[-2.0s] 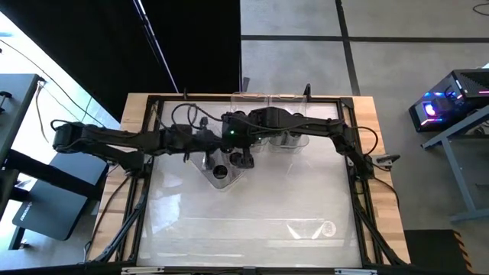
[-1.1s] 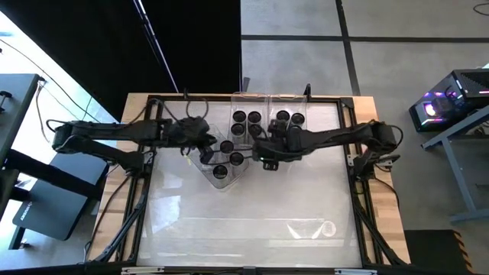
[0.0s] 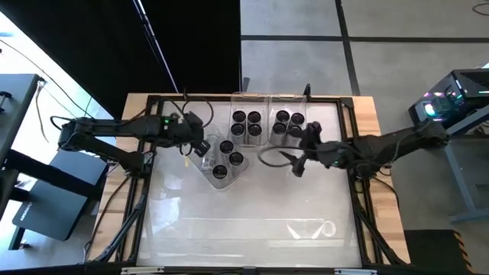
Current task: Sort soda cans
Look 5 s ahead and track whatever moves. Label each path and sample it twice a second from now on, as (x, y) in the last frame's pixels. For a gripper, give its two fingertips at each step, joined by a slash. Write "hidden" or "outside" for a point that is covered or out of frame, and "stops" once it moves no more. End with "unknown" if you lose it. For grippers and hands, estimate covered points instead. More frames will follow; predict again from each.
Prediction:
clear plastic bin: (216, 157) (216, 157) (216, 157) (216, 157) (216, 157) (216, 157) (213, 154) (213, 151) stops
silver can with dark top: (221, 173) (221, 173) (221, 173) (221, 173) (221, 173) (220, 173) (216, 171) (212, 169) (209, 166) stops
silver can with red lettering: (209, 153) (209, 153) (209, 153) (209, 153) (209, 153) (209, 152) (209, 150) (209, 147) stops
robot's left gripper: (198, 129)/(202, 133) (199, 139)/(209, 143) (203, 145)/(215, 149) (200, 138)/(211, 143) (184, 133)/(195, 141) (181, 140)/(189, 145) (190, 135)/(191, 135) (197, 124)/(198, 125) (199, 115)/(204, 121) (202, 115)/(208, 122) (207, 131)/(213, 137)

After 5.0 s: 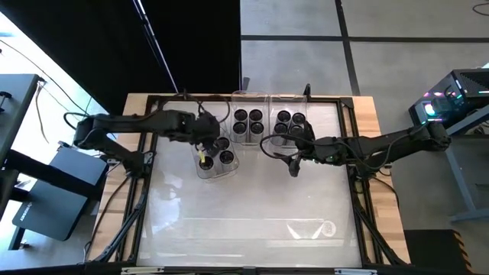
robot's left gripper: (208, 132)/(213, 137) (203, 122)/(213, 130) (210, 130)/(220, 138) (211, 123)/(220, 132) (209, 128)/(214, 139) (209, 143)/(212, 154) (211, 144)/(212, 155) (205, 139)/(208, 150) (206, 137)/(210, 148) stops
robot's right gripper: (273, 153)/(280, 136) (273, 156)/(279, 139) (273, 157)/(278, 140) (273, 157)/(278, 141) (255, 161)/(255, 144) (225, 149)/(228, 132) (214, 146)/(219, 129) (215, 146)/(220, 131) (217, 149)/(222, 134) (222, 146)/(224, 135) (219, 153)/(220, 142)

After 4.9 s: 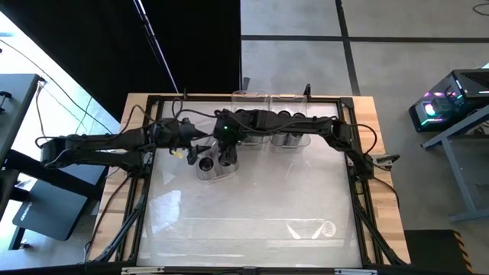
robot's left gripper: (208, 136)/(211, 147) (205, 131)/(209, 143) (203, 133)/(207, 144) (201, 135)/(205, 146) (206, 142)/(208, 153) (211, 144)/(213, 155) (214, 148)/(216, 159) (214, 154)/(214, 163) (216, 154)/(216, 162) (213, 157)/(213, 164) (215, 153)/(216, 160)
robot's right gripper: (219, 153)/(221, 141) (218, 158)/(219, 146) (216, 157)/(217, 142) (216, 148)/(218, 132) (243, 149)/(247, 131) (251, 153)/(255, 136) (231, 153)/(233, 136) (217, 156)/(219, 140) (216, 156)/(219, 141) (217, 158)/(218, 145) (217, 157)/(217, 150)

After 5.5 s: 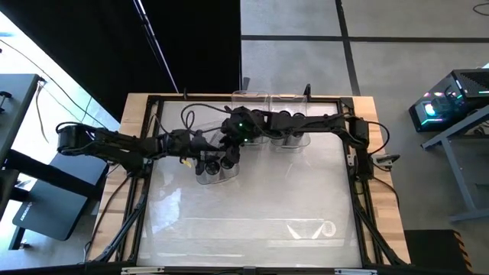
robot's left gripper: (219, 151)/(220, 158) (213, 151)/(213, 158) (205, 142)/(207, 149) (202, 139)/(207, 147) (204, 146)/(211, 154) (203, 146)/(211, 155) (204, 149)/(209, 155) (204, 146)/(208, 149) (208, 143)/(216, 148) (203, 144)/(213, 152) (205, 146)/(212, 152)
robot's right gripper: (218, 150)/(219, 143) (214, 148)/(215, 141) (223, 141)/(225, 131) (238, 148)/(239, 137) (244, 156)/(244, 146) (241, 156)/(241, 145) (244, 161)/(244, 151) (249, 163)/(248, 152) (246, 163)/(246, 152) (244, 162)/(244, 152) (240, 161)/(240, 150)

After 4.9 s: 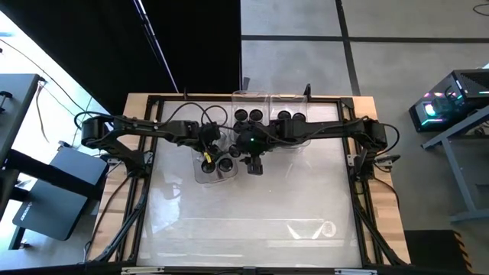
silver can with dark top: (230, 153) (228, 152) (227, 150) (226, 148) (226, 145) (224, 144) stops
robot's left gripper: (205, 145)/(213, 152) (205, 145)/(211, 150) (204, 141)/(210, 145) (205, 141)/(211, 146) (202, 140)/(212, 148) (206, 143)/(212, 147) (207, 139)/(209, 140) (205, 132)/(208, 134) (200, 133)/(202, 135) (201, 136)/(202, 137) (194, 128)/(195, 129)
robot's right gripper: (240, 161)/(240, 150) (244, 163)/(244, 152) (249, 161)/(249, 151) (244, 160)/(244, 149) (244, 160)/(244, 149) (243, 160)/(243, 150) (244, 161)/(245, 150) (245, 161)/(245, 150) (218, 133)/(219, 122) (211, 133)/(212, 122) (216, 140)/(217, 130)

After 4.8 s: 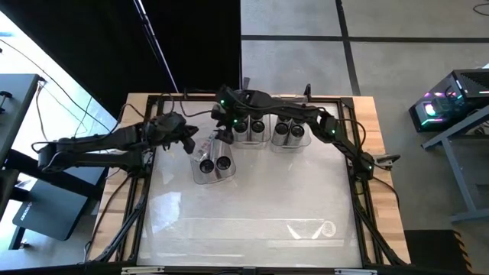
silver can with dark top: (222, 147) (222, 147) (218, 151) (214, 155) stops
robot's left gripper: (198, 128)/(199, 129) (193, 129)/(194, 130) (196, 136)/(197, 137) (200, 146)/(200, 147) (199, 152)/(200, 153) (200, 155)/(200, 156) (204, 158)/(204, 160) (205, 156)/(205, 157) (207, 151)/(207, 151) (204, 151)/(204, 151) (205, 162)/(205, 162)
robot's right gripper: (214, 137)/(216, 126) (215, 146)/(215, 137) (214, 158)/(212, 149) (209, 174)/(205, 162) (206, 152)/(205, 138) (203, 157)/(203, 143) (212, 162)/(212, 148) (209, 164)/(208, 148) (208, 166)/(208, 150) (209, 164)/(209, 148) (210, 160)/(211, 144)

